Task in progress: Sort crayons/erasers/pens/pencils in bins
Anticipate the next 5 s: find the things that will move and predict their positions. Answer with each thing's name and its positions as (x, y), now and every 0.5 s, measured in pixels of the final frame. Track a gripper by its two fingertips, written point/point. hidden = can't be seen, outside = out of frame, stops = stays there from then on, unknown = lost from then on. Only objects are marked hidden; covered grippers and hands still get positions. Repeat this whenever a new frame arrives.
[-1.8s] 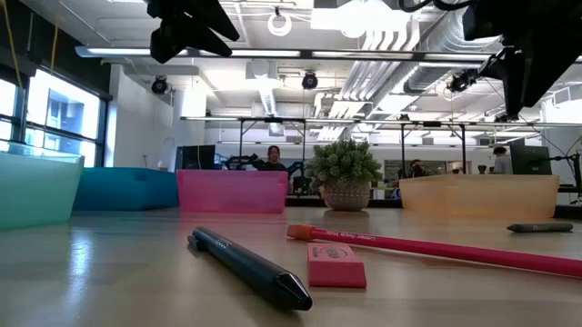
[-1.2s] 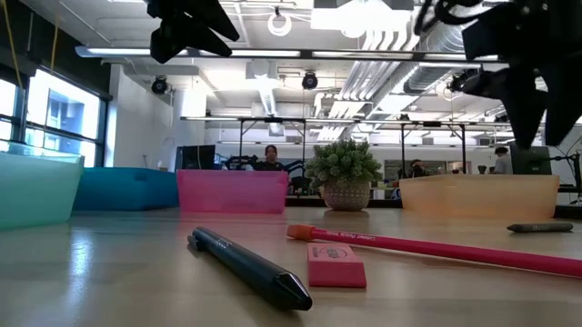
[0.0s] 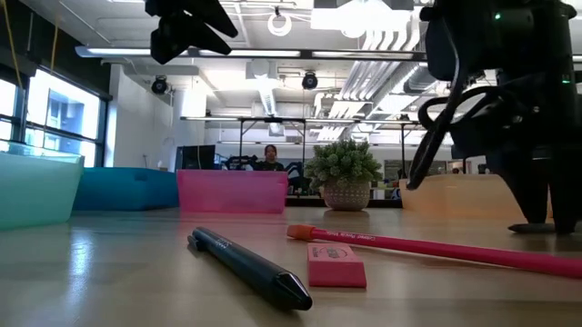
dark gray crayon: (540, 228) (540, 228) (491, 185) (461, 160) hidden hidden hidden hidden hidden hidden hidden
robot's left gripper: (231, 52)/(235, 39) (225, 44)/(227, 27) (218, 45)/(218, 22) (208, 57)/(203, 25) (217, 41)/(207, 9) outside outside outside outside outside (246, 55)/(247, 54)
robot's right gripper: (565, 241)/(541, 236) (558, 240)/(555, 240) (516, 209)/(516, 209) (424, 122)/(424, 123) (342, 29)/(342, 29) outside outside outside outside outside outside/(298, 13)

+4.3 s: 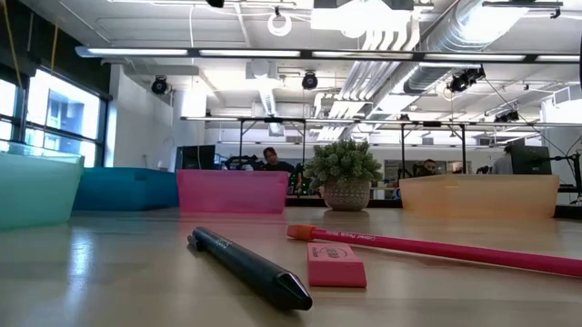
dark gray crayon: hidden hidden hidden (140, 132) (127, 150) (119, 162) hidden hidden hidden hidden hidden
robot's left gripper: outside (267, 3)/(268, 2) (212, 88)/(213, 87) (153, 124)/(154, 124) (136, 146)/(137, 146) (132, 166)/(133, 166) (128, 181)/(130, 182) (131, 169)/(135, 170) (166, 123)/(172, 119) (173, 86)/(177, 78) (171, 79)/(174, 70)
robot's right gripper: outside outside (300, 4)/(301, 18) (298, 20)/(306, 35) (310, 46)/(323, 63) (340, 73)/(355, 90) (360, 79)/(375, 96) (338, 50)/(351, 72) (313, 22)/(325, 39) outside/(317, 13) (303, 46)/(321, 66)

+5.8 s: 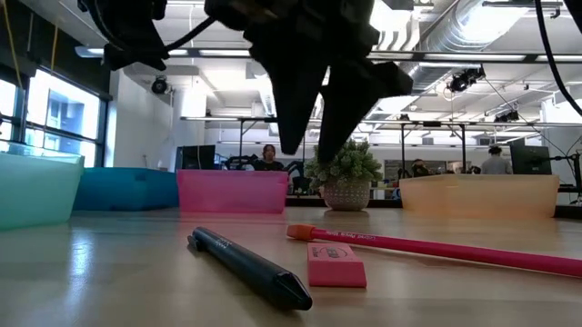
pink pencil with orange cap: (436, 250) (437, 250) (441, 247) (445, 218) (421, 118) (429, 96) (445, 94) (448, 119) (451, 145) (459, 173) hidden
robot's left gripper: (165, 69)/(168, 59) (163, 70)/(165, 61) (162, 71)/(164, 62) (162, 71)/(164, 62) (162, 71)/(164, 62) (162, 71)/(164, 62) (162, 71)/(164, 62) (162, 74)/(167, 66) (160, 76)/(170, 62) (159, 71)/(168, 54) (175, 63)/(183, 44)
robot's right gripper: (295, 152)/(326, 160) (300, 232)/(331, 229) (328, 245)/(337, 244) (332, 213)/(333, 212) (320, 106)/(321, 106) (322, 89)/(323, 89) (386, 91)/(386, 91) (417, 107)/(417, 107) (415, 125)/(415, 125) (436, 163)/(436, 163) (443, 170)/(444, 169)

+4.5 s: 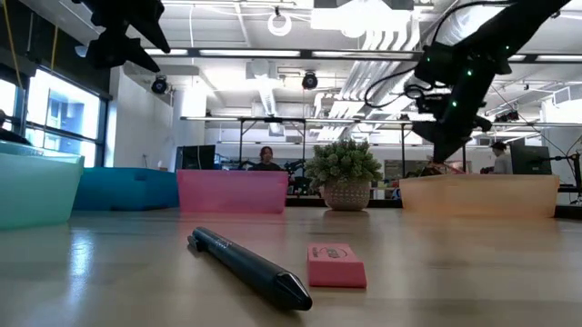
black pen: (250, 267) (250, 267) (250, 267) (250, 267) (250, 267) (250, 267) (250, 267) (250, 267) (250, 267) (250, 267) (266, 264)
robot's left gripper: (159, 71)/(168, 54) (175, 63)/(183, 44) (222, 36)/(222, 11) outside outside (205, 36)/(176, 30) (224, 110)/(191, 114) (224, 160)/(185, 167) (226, 192)/(181, 200) (221, 227)/(175, 238) (218, 244)/(183, 249)
robot's right gripper: (436, 163)/(436, 163) (443, 170)/(444, 169) (446, 174)/(453, 173) (426, 136)/(432, 139) (416, 90)/(421, 94) (428, 89)/(434, 94) (426, 106)/(432, 109) (424, 107)/(431, 110) (420, 105)/(427, 109) (420, 104)/(427, 108) (422, 97)/(429, 102)

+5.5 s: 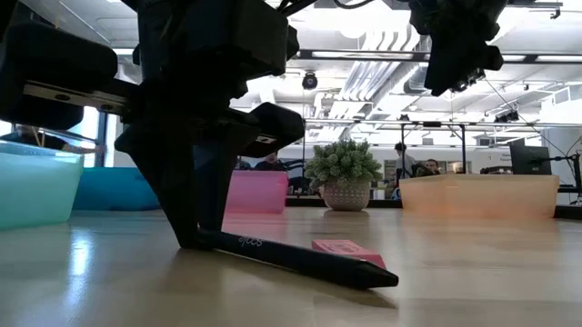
black pen: (293, 259) (234, 254) (291, 95) hidden (294, 214) stops
robot's left gripper: (207, 245)/(198, 247) (171, 234)/(166, 234) (226, 126)/(225, 126) (239, 94)/(239, 94) (240, 111)/(240, 111) (257, 103)/(255, 100) (289, 98)/(288, 97) (298, 151)/(294, 151) (303, 182)/(299, 184) (301, 198)/(297, 202) (296, 212)/(290, 215)
robot's right gripper: (428, 91)/(434, 97) (428, 91)/(434, 97) (434, 95)/(439, 99) (435, 97)/(439, 101) (429, 103)/(434, 106) (428, 107)/(432, 109) stops

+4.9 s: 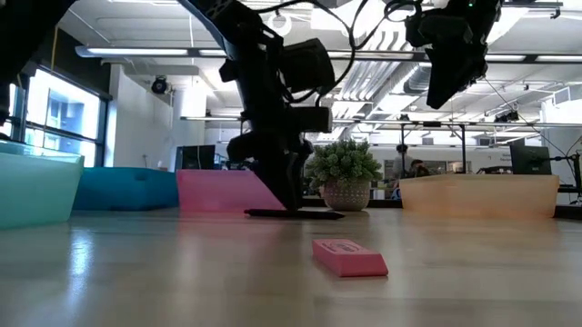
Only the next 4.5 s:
black pen: (294, 214) (293, 214) (291, 214) (297, 187) (296, 147) (276, 121) (252, 147) hidden hidden hidden
robot's left gripper: (298, 204)/(293, 207) (292, 220)/(287, 223) (288, 223)/(287, 224) (298, 192)/(298, 192) (309, 144)/(309, 144) (281, 110)/(281, 110) (252, 151)/(252, 150) (246, 172)/(247, 172) (240, 182)/(243, 181) (239, 181)/(251, 178)
robot's right gripper: (431, 108)/(435, 110) (433, 104)/(437, 107) (432, 66)/(436, 71) stops

